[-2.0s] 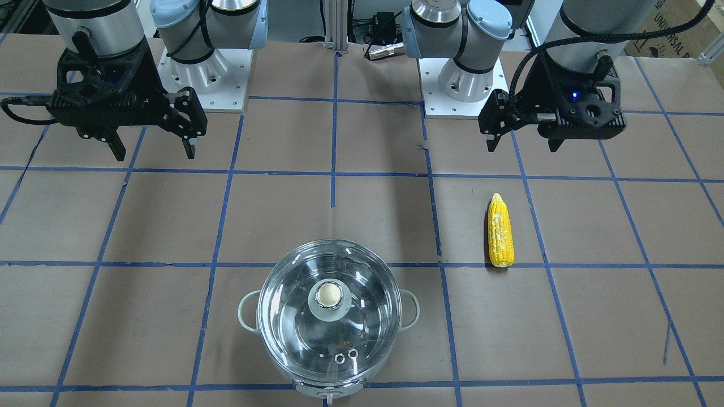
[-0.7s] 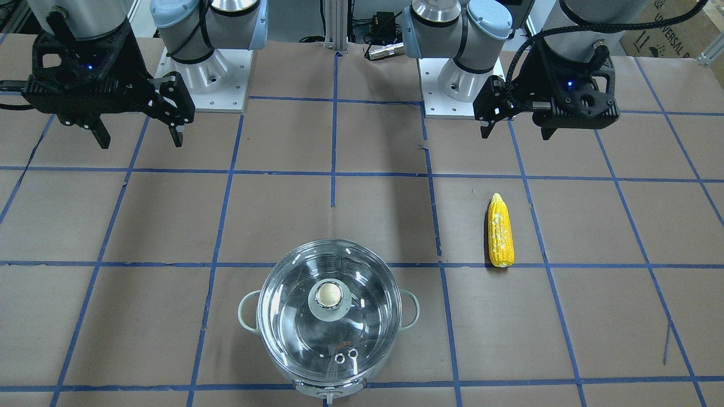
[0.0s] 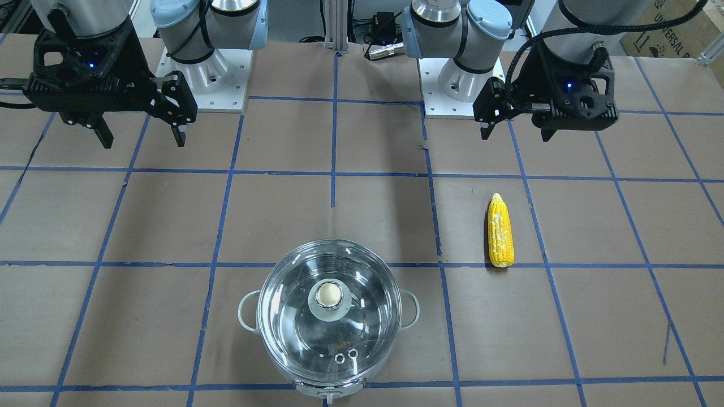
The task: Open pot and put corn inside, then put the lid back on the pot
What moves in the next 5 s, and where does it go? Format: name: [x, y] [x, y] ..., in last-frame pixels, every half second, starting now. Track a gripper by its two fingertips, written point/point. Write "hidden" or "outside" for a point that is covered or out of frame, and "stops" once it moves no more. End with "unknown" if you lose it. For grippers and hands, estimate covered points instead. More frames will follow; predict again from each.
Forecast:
glass pot lid: [329, 311] [329, 311] [329, 311] [329, 311] [329, 311] [329, 311] [329, 311] [329, 311] [331, 310] [319, 309] [273, 312]
robot's right gripper: [181, 146]/[115, 147] [192, 156]/[127, 154] [263, 196]/[201, 200] [327, 243]/[270, 251] [357, 270]/[305, 280] [359, 284]/[308, 294] [362, 300]/[312, 310] [359, 298]/[312, 308] [354, 293]/[313, 302] [345, 292]/[317, 297] [334, 296]/[305, 301]

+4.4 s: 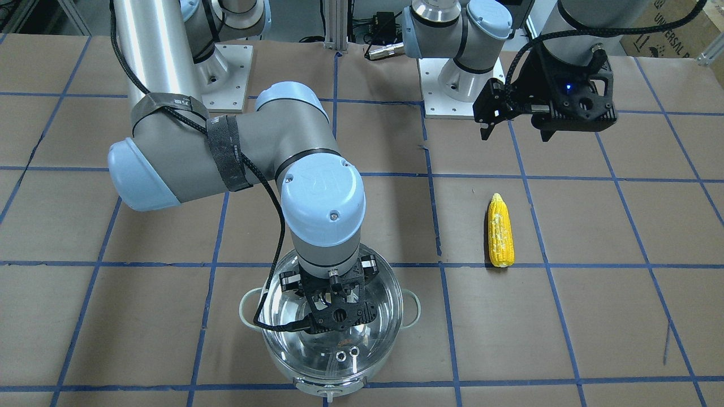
glass pot lid: [331, 309] [285, 312] [239, 315] [196, 312] [159, 298] [122, 285] [109, 273] [125, 263] [140, 253] [150, 223] [155, 202]
yellow corn cob: [500, 231] [500, 231] [500, 231] [500, 231] [500, 231] [500, 231] [499, 234] [496, 241] [494, 248] [408, 271] [323, 294]
robot's left gripper: [540, 138]/[485, 136] [541, 138]/[486, 136] [559, 158]/[504, 158] [559, 215]/[511, 212] [537, 249]/[496, 242] [524, 250]/[486, 242] [516, 246]/[490, 241] [513, 249]/[501, 247] [508, 261]/[495, 259] [432, 295]/[420, 294] [334, 311]/[321, 310]
robot's right gripper: [346, 291]/[318, 297] [338, 295]/[309, 301] [307, 292]/[275, 298] [164, 295]/[124, 302] [95, 231]/[50, 239] [103, 227]/[59, 234] [116, 271]/[75, 278] [131, 277]/[93, 284] [150, 240]/[115, 245] [165, 191]/[132, 196] [166, 181]/[133, 185]

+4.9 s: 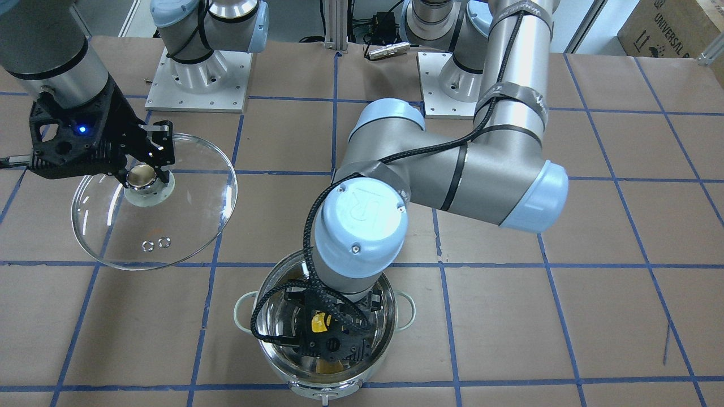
glass pot lid: [154, 201] [160, 206] [167, 211] [177, 218] [227, 255] [276, 291] [318, 321] [325, 322] [332, 323] [330, 320] [326, 315]
yellow corn cob: [322, 293] [324, 303] [326, 314] [328, 323] stops
robot's left gripper: [338, 311]/[325, 309] [337, 320]/[307, 318] [368, 325]/[312, 321] [443, 289]/[387, 284] [505, 203]/[449, 197] [531, 158]/[472, 153] [532, 163]/[473, 157] [535, 166]/[476, 160] [541, 163]/[483, 160] [543, 157]/[486, 154] [543, 157]/[486, 154]
robot's right gripper: [166, 181]/[133, 185] [166, 180]/[133, 184] [166, 184]/[133, 187] [192, 196]/[159, 197] [258, 223]/[226, 224] [306, 272]/[275, 274] [333, 305]/[303, 308] [336, 311]/[307, 314] [347, 307]/[319, 310] [345, 302]/[317, 306] [339, 294]/[311, 298]

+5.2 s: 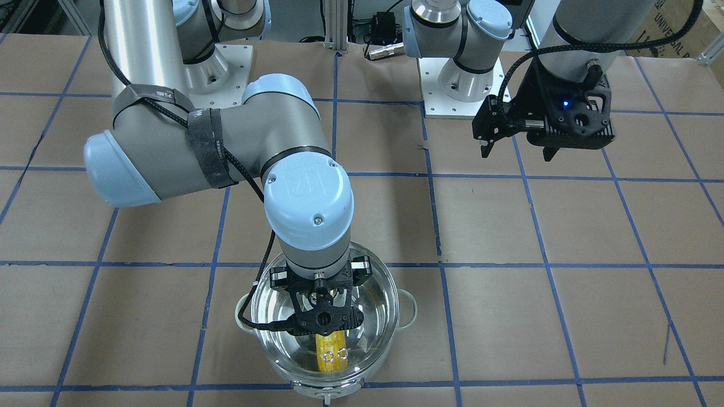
robot's right gripper: [339, 290]/[310, 293] [340, 289]/[311, 293] [339, 288]/[311, 292] [338, 290]/[310, 294] [341, 296]/[313, 301] [345, 296]/[311, 302] [340, 295]/[294, 302] [265, 288]/[210, 297] [230, 231]/[173, 240] [220, 173]/[161, 180] [212, 157]/[152, 162]

